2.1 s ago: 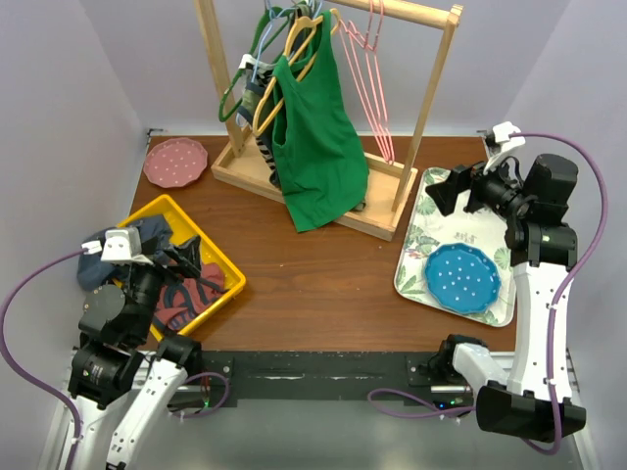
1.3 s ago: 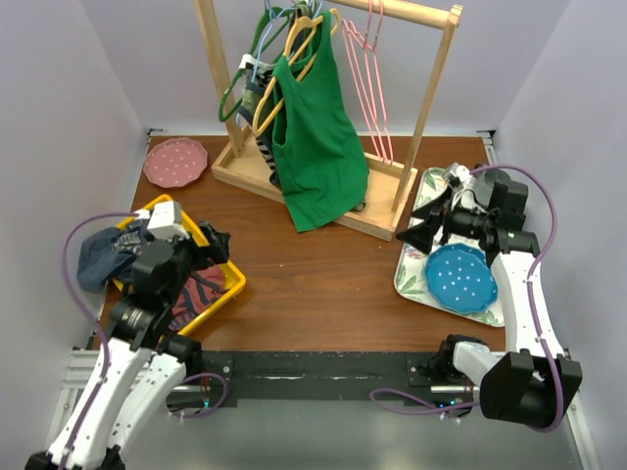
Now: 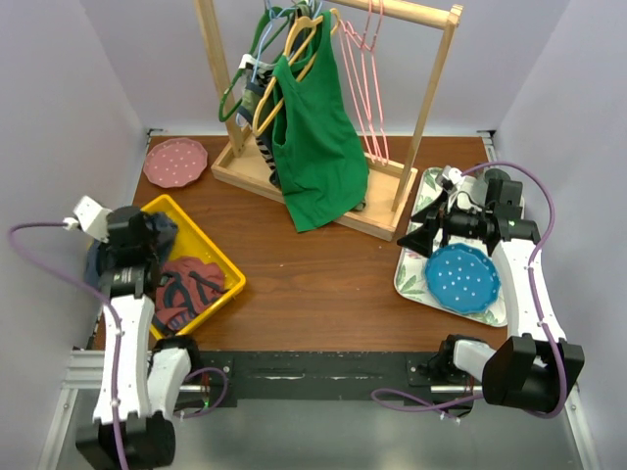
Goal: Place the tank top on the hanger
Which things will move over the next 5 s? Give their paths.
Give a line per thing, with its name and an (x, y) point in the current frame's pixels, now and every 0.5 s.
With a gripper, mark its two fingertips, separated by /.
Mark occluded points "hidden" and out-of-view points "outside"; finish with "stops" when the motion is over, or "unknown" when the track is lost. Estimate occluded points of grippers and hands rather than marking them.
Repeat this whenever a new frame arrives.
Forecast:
navy blue tank top: (127, 249) (161, 201) (222, 188) (324, 250) (346, 273) (345, 284) (345, 284) (347, 277) (351, 267) (351, 266) (339, 247)
robot's left gripper: (136, 232)/(136, 232) (144, 113)/(144, 113) (210, 75)/(210, 75) (340, 118)/(340, 118) (327, 201)/(350, 209) (238, 226)/(271, 230) (206, 264)/(234, 256) (217, 265)/(246, 261) (266, 273)/(291, 282) (277, 248)/(302, 261) (278, 244)/(278, 244)
robot's right gripper: (398, 241)/(410, 219) (398, 241)/(411, 219) (398, 241)/(411, 219) (400, 240)/(414, 219) (409, 246)/(424, 219) (337, 338)/(322, 306) (302, 346)/(300, 323) (309, 311)/(309, 311) (372, 247)/(372, 246) (373, 255)/(373, 255) (376, 244)/(376, 244)

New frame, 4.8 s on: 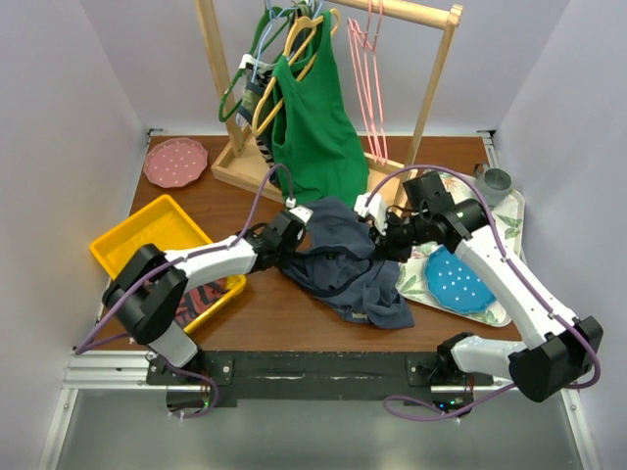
navy blue tank top: (351, 266) (314, 206) (297, 239) (307, 271) (310, 284) stops
pink wire hanger: (370, 83) (369, 83) (369, 83) (370, 83) (370, 83) (370, 83) (369, 83) (375, 82) (386, 77) (402, 89) (423, 137)
robot's left gripper: (281, 255)/(281, 255) (236, 143)/(236, 143) (257, 146)/(257, 146) (288, 257)/(288, 257) (244, 213)/(278, 223) (222, 242)/(253, 248) (221, 244)/(253, 250) (221, 245)/(253, 250) (224, 245)/(255, 251) (226, 246)/(257, 252) (241, 230)/(272, 251)
robot's right gripper: (374, 256)/(374, 256) (382, 168)/(382, 167) (410, 176)/(410, 176) (391, 262)/(391, 261) (396, 198)/(414, 169) (369, 134)/(392, 121) (374, 126)/(399, 115) (380, 121)/(395, 116) (387, 115)/(387, 115) (420, 114)/(420, 114) (467, 190)/(468, 190)

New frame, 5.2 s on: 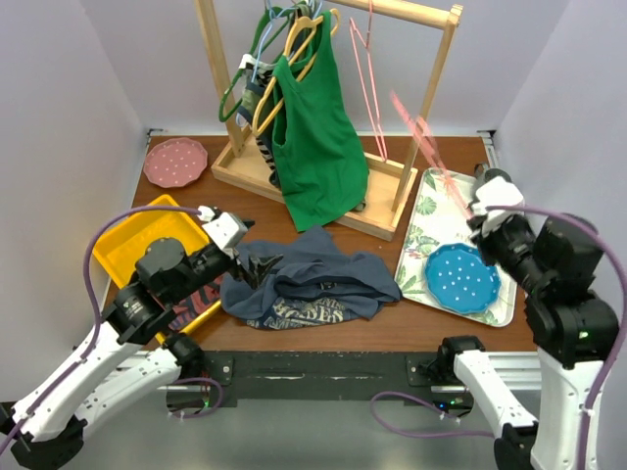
pink wire hanger: (431, 159) (391, 234) (356, 270) (346, 273) (352, 266) (360, 264) (362, 266) (366, 272) (371, 271) (374, 269) (373, 263)
robot's left gripper: (254, 222)/(282, 253) (277, 235)/(292, 275) (296, 249)/(303, 288) (314, 274)/(315, 277) (321, 275)/(321, 275) (325, 277)/(325, 277) (327, 280)/(327, 280) (323, 266)/(330, 287) (279, 270)/(300, 280) (271, 289)/(285, 293) (291, 282)/(291, 282)
robot's right gripper: (470, 217)/(471, 217) (447, 271)/(447, 271) (415, 281)/(415, 280) (401, 280)/(401, 279) (384, 290)/(376, 262) (367, 287)/(359, 262) (362, 287)/(356, 267) (357, 275)/(357, 275) (365, 276)/(365, 276) (365, 271)/(365, 270) (362, 269)/(362, 269)

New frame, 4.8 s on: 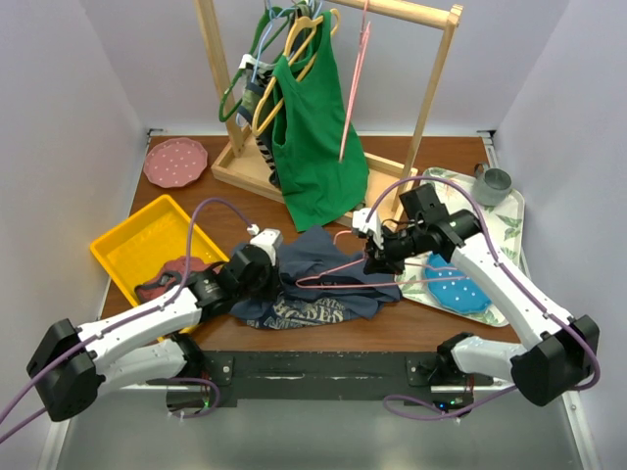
pink wire hanger: (374, 268) (370, 253) (358, 252) (359, 237) (351, 249) (341, 261) (323, 265) (300, 249) (291, 244) (287, 240) (298, 249)
robot's left gripper: (282, 287)/(282, 287) (298, 277)/(298, 277) (307, 257)/(307, 257) (287, 239)/(311, 254) (286, 240)/(299, 275) (321, 272)/(321, 272) (301, 286)/(301, 286) (288, 281)/(289, 281) (284, 276)/(285, 276) (274, 273)/(274, 273) (272, 273)/(272, 274)
robot's right gripper: (364, 271)/(364, 271) (360, 255)/(360, 254) (346, 255)/(346, 255) (339, 240)/(339, 240) (345, 257)/(345, 256) (349, 264)/(348, 261) (378, 245)/(388, 212) (371, 305)/(373, 281) (368, 292)/(369, 290) (385, 231)/(385, 231) (384, 207)/(384, 206)

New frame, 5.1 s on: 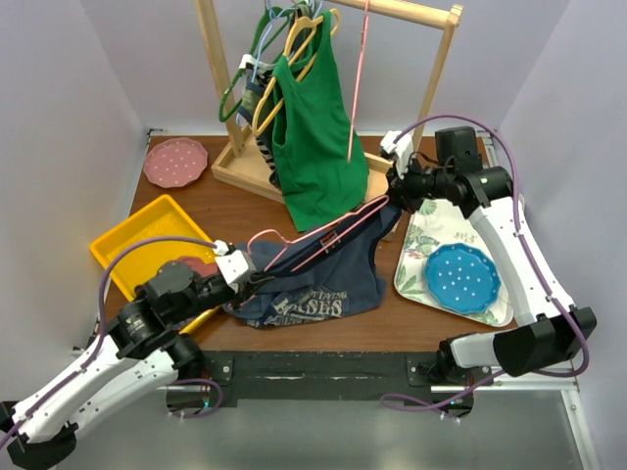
navy blue tank top: (318, 274) (321, 269) (323, 263) (323, 264) (321, 262) (323, 266) (321, 267) (319, 267) (318, 266) (321, 261) (328, 256)
pink wire hanger: (302, 252) (304, 250) (309, 235) (313, 245) (312, 248) (312, 257) (307, 261) (301, 264) (296, 256) (296, 257) (308, 267)
robot's left gripper: (273, 274)/(273, 275) (272, 268)/(272, 269) (273, 256)/(274, 257) (291, 262)/(291, 263) (282, 258)/(282, 259) (283, 269)/(283, 270) (276, 277)/(276, 277) (272, 279)/(272, 280) (265, 277)/(265, 278) (268, 278)/(268, 278) (282, 287)/(282, 287)
robot's right gripper: (384, 199)/(384, 199) (394, 194)/(394, 194) (400, 185)/(400, 185) (379, 198)/(379, 198) (365, 215)/(366, 205) (388, 218)/(396, 190) (395, 233)/(397, 205) (388, 221)/(388, 215) (393, 246)/(398, 221) (375, 226)/(375, 226) (381, 195)/(381, 195)

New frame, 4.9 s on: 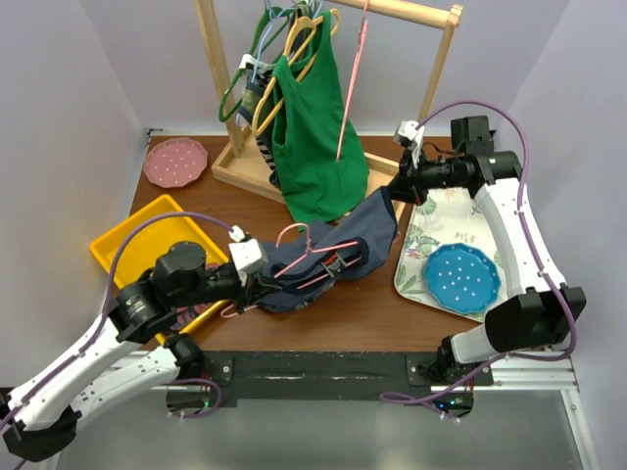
navy blue tank top: (328, 255) (329, 265) (328, 269) (323, 267) (322, 267) (327, 265) (344, 244) (363, 213) (382, 175) (369, 164) (362, 164)
pink wire hanger: (307, 266) (320, 268) (321, 263) (319, 255) (325, 250) (347, 231) (386, 196) (416, 156) (435, 104) (421, 82) (416, 76)
pink wire hanger: (354, 82) (355, 82) (356, 82) (362, 83) (358, 83) (354, 82) (361, 83) (355, 82) (358, 83) (361, 83) (369, 80)
robot's left gripper: (281, 286)/(281, 287) (298, 286)/(298, 287) (291, 274)/(291, 274) (290, 270)/(290, 270) (294, 267)/(294, 267) (286, 242)/(295, 262) (242, 217)/(271, 243) (225, 229)/(257, 252) (223, 232)/(255, 253) (223, 236)/(255, 255) (222, 237)/(255, 254)
robot's right gripper: (382, 195)/(382, 195) (371, 212)/(372, 208) (400, 206)/(411, 174) (384, 250)/(381, 219) (369, 249)/(368, 244) (377, 242)/(377, 241) (418, 218)/(419, 217) (442, 182)/(443, 181) (451, 142)/(453, 141) (431, 120)/(432, 120) (422, 127)/(424, 126)

